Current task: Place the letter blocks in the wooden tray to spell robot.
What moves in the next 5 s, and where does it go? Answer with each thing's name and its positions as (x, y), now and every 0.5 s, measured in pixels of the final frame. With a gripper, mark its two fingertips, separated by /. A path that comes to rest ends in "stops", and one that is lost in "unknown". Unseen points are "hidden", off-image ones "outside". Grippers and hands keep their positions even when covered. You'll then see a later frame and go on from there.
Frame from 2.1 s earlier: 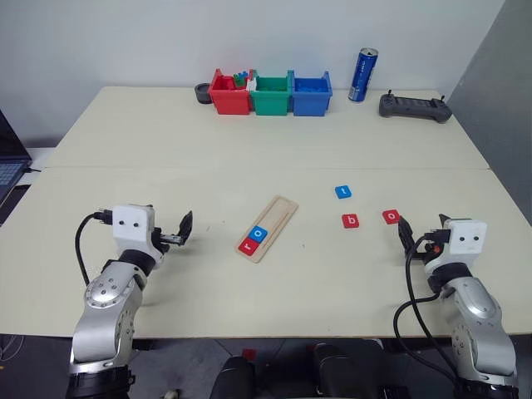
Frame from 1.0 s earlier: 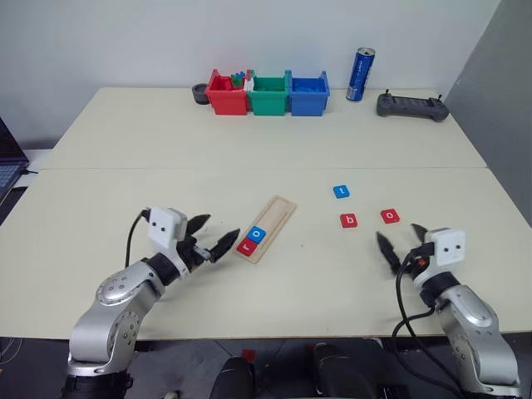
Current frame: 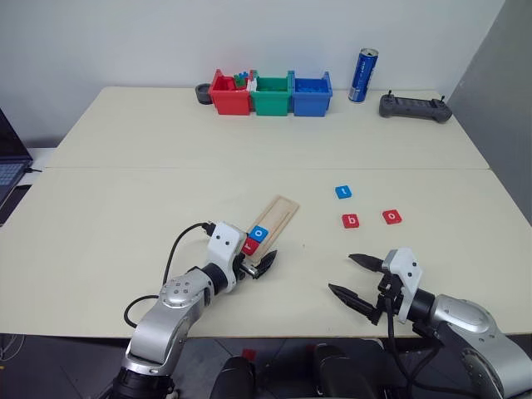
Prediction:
wooden tray: (267, 229) (267, 229) (267, 229) (269, 230) (280, 245) (290, 270) (289, 273) (294, 274) (296, 278) stops
red letter r block: (249, 246) (248, 246) (247, 245) (250, 246) (255, 256) (258, 274) (255, 273) (260, 270) (261, 273) stops
blue letter o block: (258, 234) (258, 234) (258, 234) (260, 235) (269, 248) (275, 270) (274, 271) (278, 271) (280, 273) stops
left gripper: (248, 234)/(277, 250) (243, 234)/(273, 249) (238, 235)/(267, 250) (243, 237)/(270, 254) (249, 247)/(268, 269) (259, 261)/(266, 294) (258, 259)/(259, 293) (265, 256)/(263, 291) (262, 253)/(260, 289) (255, 244)/(253, 284) (245, 238)/(245, 279)
right gripper: (328, 283)/(348, 255) (326, 287)/(346, 258) (322, 289)/(343, 260) (320, 287)/(339, 255) (327, 295)/(342, 259) (339, 309)/(351, 268) (357, 302)/(369, 261) (365, 305)/(375, 265) (364, 305)/(374, 265) (362, 300)/(373, 262) (348, 259)/(366, 231)

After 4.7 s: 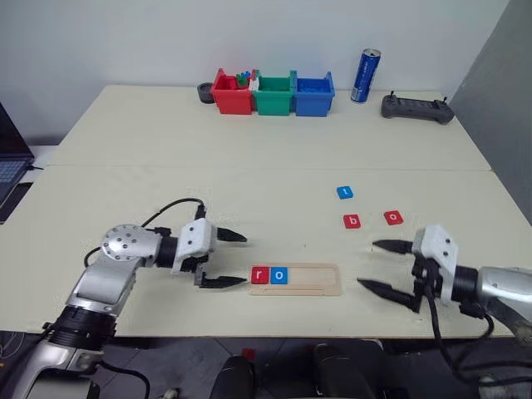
red letter b block: (352, 221) (352, 221) (350, 221) (350, 220) (352, 223) (359, 245) (367, 268) (363, 269) (361, 270) (359, 271) (324, 270)
left gripper: (248, 240)/(248, 279) (244, 237)/(244, 279) (242, 241)/(240, 285) (241, 248)/(237, 294) (241, 254)/(234, 301) (240, 258)/(231, 304) (239, 261)/(229, 307) (242, 261)/(232, 306) (247, 259)/(237, 306) (251, 258)/(242, 305) (245, 260)/(235, 307)
right gripper: (357, 279)/(372, 243) (342, 245)/(363, 224) (336, 229)/(357, 215) (340, 227)/(357, 215) (346, 228)/(360, 218) (351, 239)/(373, 233) (356, 251)/(386, 248) (357, 252)/(383, 244) (357, 266)/(372, 253) (357, 280)/(360, 262) (322, 279)/(325, 260)

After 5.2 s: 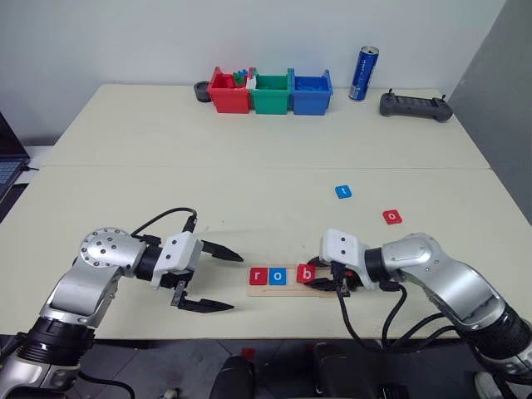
red letter b block: (306, 273) (301, 276) (297, 275) (295, 275) (295, 276) (298, 277) (295, 277) (295, 277) (289, 277) stops
left gripper: (244, 260)/(234, 308) (244, 263)/(234, 309) (243, 263)/(233, 310) (240, 264)/(231, 310) (240, 264)/(231, 309) (240, 264)/(232, 310) (240, 265)/(231, 311) (239, 263)/(230, 309) (236, 266)/(229, 311) (241, 261)/(234, 307) (247, 253)/(241, 299)
right gripper: (304, 283)/(307, 263) (299, 286)/(301, 266) (295, 284)/(298, 255) (290, 277)/(293, 252) (288, 264)/(290, 259) (294, 263)/(295, 258) (306, 276)/(308, 261) (310, 277)/(312, 273) (297, 281)/(299, 277) (305, 269)/(313, 254) (340, 243)/(360, 217)

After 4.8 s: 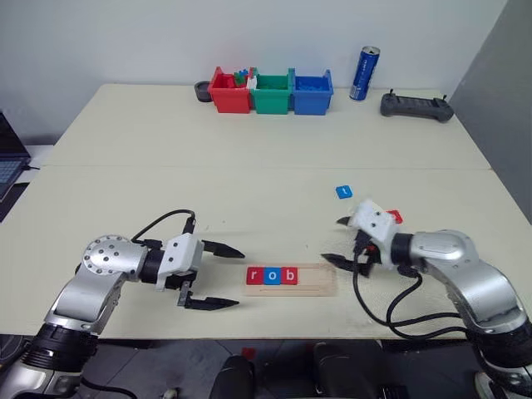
red letter o block: (393, 217) (390, 216) (391, 215) (394, 228) (386, 244) (373, 260) (369, 266) stops
left gripper: (245, 257)/(239, 303) (249, 247)/(244, 293) (245, 258)/(239, 305) (243, 258)/(236, 306) (241, 253)/(236, 299) (239, 253)/(236, 298) (241, 252)/(238, 297) (242, 251)/(239, 296) (242, 254)/(238, 298) (237, 259)/(233, 303) (232, 264)/(227, 308)
right gripper: (321, 254)/(337, 221) (369, 225)/(394, 211) (374, 214)/(396, 204) (380, 226)/(400, 216) (375, 241)/(394, 232) (363, 256)/(384, 247) (358, 242)/(387, 235) (362, 258)/(382, 237) (364, 285)/(368, 253) (361, 279)/(362, 258) (355, 277)/(358, 254)

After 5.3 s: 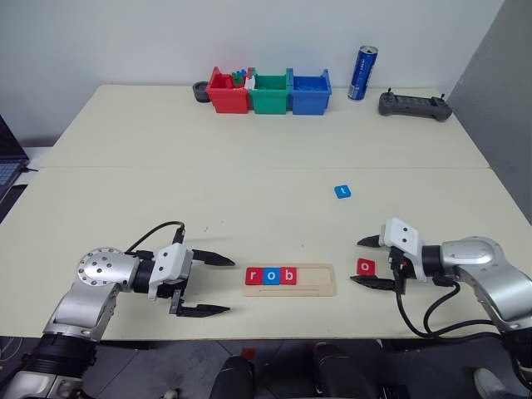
red letter o block: (366, 267) (365, 265) (365, 263) (354, 265) (323, 271) (308, 274) (306, 275) stops
left gripper: (235, 264)/(230, 308) (241, 261)/(235, 307) (246, 258)/(239, 306) (247, 255)/(240, 303) (240, 259)/(233, 306) (239, 263)/(231, 311) (240, 262)/(233, 310) stops
right gripper: (350, 278)/(357, 244) (356, 277)/(363, 249) (359, 273)/(365, 253) (350, 274)/(354, 256) (320, 281)/(322, 261) (304, 283)/(306, 263) (302, 290)/(304, 258) (302, 291)/(304, 260) (303, 284)/(306, 270) (304, 279)/(307, 273) (307, 265)/(315, 250)

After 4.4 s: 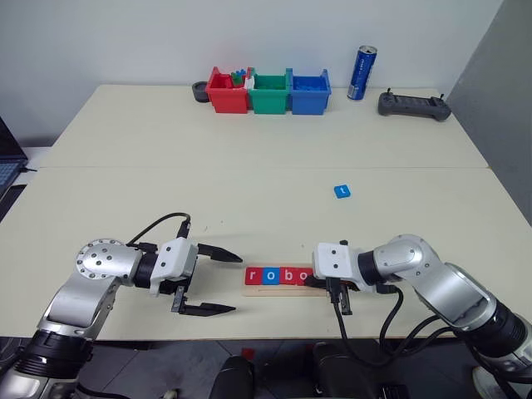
blue letter t block: (342, 191) (342, 191) (342, 191) (342, 191) (340, 191) (337, 191) (344, 214) (353, 243) (359, 260) stops
left gripper: (243, 261)/(236, 308) (242, 262)/(236, 309) (241, 262)/(235, 309) (242, 261)/(238, 308) (244, 254)/(241, 300) (239, 261)/(236, 307) (243, 257)/(239, 303) (247, 251)/(243, 298) (249, 249)/(244, 296) (246, 252)/(241, 299) (252, 250)/(246, 299)
right gripper: (303, 282)/(306, 278) (306, 268)/(313, 255) (309, 254)/(321, 232) (315, 226)/(336, 202) (326, 199)/(346, 186) (330, 196)/(343, 184) (332, 218)/(352, 207) (336, 245)/(362, 235) (335, 261)/(367, 248) (343, 266)/(362, 234) (349, 272)/(357, 243)

